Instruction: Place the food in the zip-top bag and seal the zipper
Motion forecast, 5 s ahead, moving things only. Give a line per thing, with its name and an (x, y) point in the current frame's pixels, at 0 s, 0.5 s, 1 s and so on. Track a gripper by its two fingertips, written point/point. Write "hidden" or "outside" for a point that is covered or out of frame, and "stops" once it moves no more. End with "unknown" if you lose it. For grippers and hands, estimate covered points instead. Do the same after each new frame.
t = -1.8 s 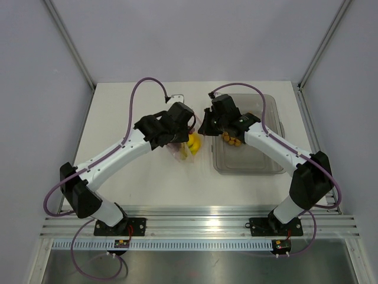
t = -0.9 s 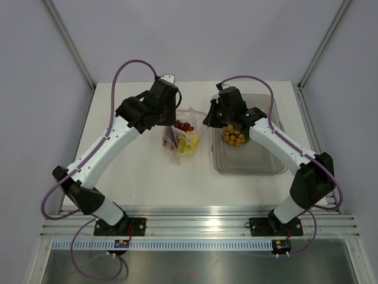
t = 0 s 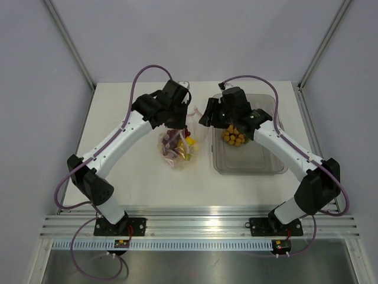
bunch of tan longans: (237, 133) (237, 133) (237, 133) (237, 133) (236, 133) (238, 132) (244, 129) (245, 124) (226, 115) (209, 110) (205, 113)
robot's right gripper: (200, 122)/(210, 123) (242, 112)/(255, 119) (255, 128)/(260, 140) (258, 122)/(260, 133) (249, 124)/(251, 134) (251, 129)/(251, 129) (257, 113)/(257, 113) (260, 110)/(260, 110) (240, 92)/(240, 92) (214, 92)/(214, 92) (208, 94)/(208, 94)

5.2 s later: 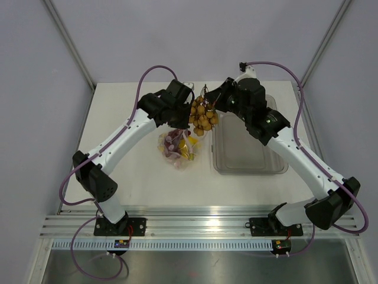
clear zip-top bag: (183, 139) (184, 139) (185, 139) (185, 139) (185, 138) (185, 140) (185, 138) (189, 143) (193, 142) (196, 140) (196, 137)
bunch of tan longans: (204, 114) (202, 121) (200, 130) (200, 130) (199, 132) (197, 141) (201, 132) (202, 134) (205, 131) (208, 128) (206, 126)
yellow bananas: (187, 147) (186, 148) (185, 149) (185, 150) (185, 150) (180, 149) (183, 148) (193, 153) (197, 153) (200, 152) (198, 149)
bunch of purple grapes: (174, 142) (174, 142) (173, 142) (172, 142) (172, 141) (172, 139) (174, 140) (179, 143) (182, 142) (185, 141) (185, 138)
robot's left gripper: (186, 127)/(186, 127) (186, 127)/(186, 127) (185, 128)/(185, 128) (186, 128)/(186, 128) (186, 128)/(186, 128) (188, 130)/(188, 130) (191, 130)/(191, 130) (192, 124)/(192, 124) (196, 125)/(196, 125) (200, 117)/(200, 117) (199, 118)/(199, 118)
robot's right gripper: (206, 95)/(206, 95) (206, 104)/(206, 104) (202, 118)/(202, 118) (207, 114)/(207, 114) (206, 118)/(206, 118) (196, 125)/(196, 125) (199, 115)/(199, 115) (200, 117)/(200, 117) (204, 121)/(204, 121) (209, 109)/(209, 109) (210, 114)/(210, 114)

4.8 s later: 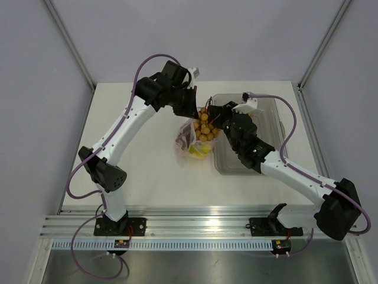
clear zip-top bag: (197, 137) (194, 138) (195, 138) (194, 140) (190, 141) (186, 142) (184, 143) (186, 142) (187, 140) (189, 139) (190, 138)
bunch of tan longans: (206, 124) (206, 128) (207, 127) (206, 129) (202, 137) (198, 141) (196, 144) (196, 144) (198, 141) (199, 139) (200, 137)
yellow bananas: (199, 149) (196, 150) (198, 149) (196, 150) (189, 151) (182, 152) (177, 153) (178, 153) (181, 153) (183, 153) (186, 152)
bunch of purple grapes: (185, 138) (184, 138) (184, 139) (184, 138) (181, 136) (177, 137) (173, 138) (174, 139) stops
robot's right gripper: (210, 106)/(210, 106) (211, 113)/(211, 113) (213, 107)/(213, 107) (208, 114)/(208, 114) (203, 119)/(203, 119) (196, 124)/(196, 124) (200, 124)/(200, 124) (194, 130)/(194, 130) (189, 130)/(195, 129) (209, 133)/(218, 134) (216, 143)/(222, 145)

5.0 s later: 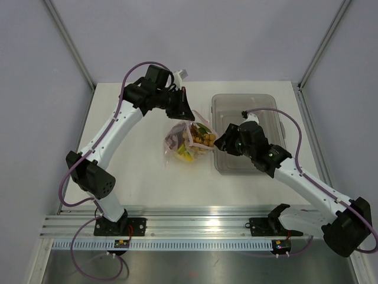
clear zip-top bag: (190, 138) (192, 128) (183, 122) (178, 113) (182, 113) (188, 124) (179, 109) (182, 122) (183, 135) (177, 133) (180, 134)
bunch of tan longans: (200, 137) (196, 127) (186, 120) (182, 112) (184, 116) (191, 129) (184, 113) (186, 123) (185, 133) (178, 131) (181, 132)
yellow bananas: (185, 153) (196, 143) (189, 136) (180, 128) (184, 129) (193, 142) (181, 125) (186, 137) (191, 147) (186, 141) (185, 144)
bunch of purple grapes: (176, 140) (184, 133) (176, 128) (170, 119) (176, 121) (183, 133) (170, 119) (173, 135) (178, 150) stops
robot's left gripper: (194, 118)/(194, 118) (190, 116)/(190, 116) (171, 108)/(171, 108) (174, 105)/(174, 105) (176, 114)/(176, 114) (174, 102)/(174, 102) (172, 90)/(172, 90) (174, 110)/(174, 110) (177, 118)/(185, 117) (143, 101)/(154, 98) (143, 114)/(153, 118)
robot's right gripper: (216, 143)/(223, 145) (213, 140)/(213, 140) (195, 108)/(195, 108) (194, 117)/(194, 117) (192, 123)/(192, 123) (197, 106)/(197, 106) (197, 106)/(197, 106) (193, 115)/(193, 115) (184, 114)/(184, 114) (177, 112)/(177, 112) (181, 111)/(181, 111)

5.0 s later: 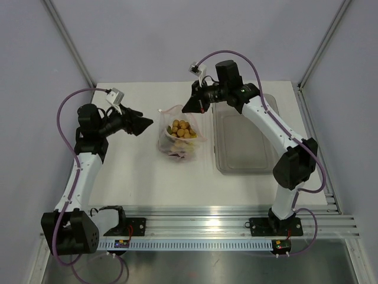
clear zip-top bag: (180, 134) (179, 135) (179, 135) (179, 135) (179, 136) (178, 136) (175, 132) (173, 131) (174, 131) (175, 122) (175, 119)
bunch of tan longans: (181, 132) (181, 133) (180, 133) (181, 134) (180, 134) (179, 134) (175, 133) (173, 133) (174, 133) (175, 123) (175, 119)
yellow bananas: (185, 144) (184, 145) (183, 146) (182, 147) (175, 146) (168, 146) (160, 149) (155, 151) (155, 150) (157, 143) (158, 140)
bunch of purple grapes: (175, 150) (174, 150) (174, 151) (172, 150) (171, 150) (170, 150) (166, 149) (162, 149) (163, 148) (165, 141) (167, 138)
robot's left gripper: (144, 114)/(153, 120) (156, 114)/(160, 123) (158, 111)/(161, 121) (160, 111)/(162, 120) (163, 120)/(163, 120) (161, 115)/(161, 116) (158, 112)/(159, 113) (158, 114)/(159, 114) (158, 114)/(159, 115) (157, 111)/(158, 112) (151, 106)/(152, 106)
robot's right gripper: (182, 111)/(182, 111) (179, 114)/(179, 114) (179, 115)/(179, 115) (179, 116)/(179, 116) (178, 115)/(178, 115) (184, 117)/(191, 110) (201, 131)/(210, 119) (203, 126)/(211, 115) (202, 124)/(205, 114) (203, 114)/(203, 114) (205, 102)/(205, 102)

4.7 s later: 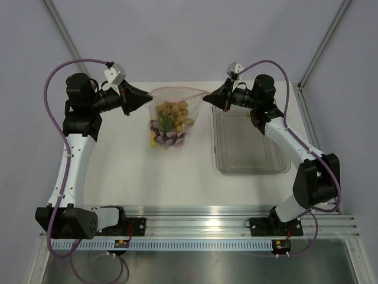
clear zip-top bag: (175, 115) (176, 122) (176, 129) (177, 134) (177, 138) (179, 140) stops
bunch of tan longans: (174, 115) (176, 123) (177, 130) (178, 135) (178, 138) (180, 139) stops
yellow bananas: (157, 137) (158, 143) (159, 149) (160, 153) stops
bunch of purple grapes: (167, 134) (167, 141) (168, 147) (169, 152) stops
robot's left gripper: (151, 95)/(151, 96) (158, 117)/(158, 117) (163, 112)/(163, 113) (164, 114)/(164, 114) (166, 120)/(166, 121) (167, 120)/(167, 121) (164, 112)/(168, 125) (148, 120)/(157, 135) (154, 114)/(161, 126) (160, 118)/(163, 126) (163, 122)/(163, 122)
robot's right gripper: (204, 98)/(204, 98) (203, 119)/(203, 119) (207, 114)/(212, 102) (181, 121)/(184, 102) (174, 122)/(176, 103) (169, 126)/(170, 116) (170, 124)/(170, 124) stops

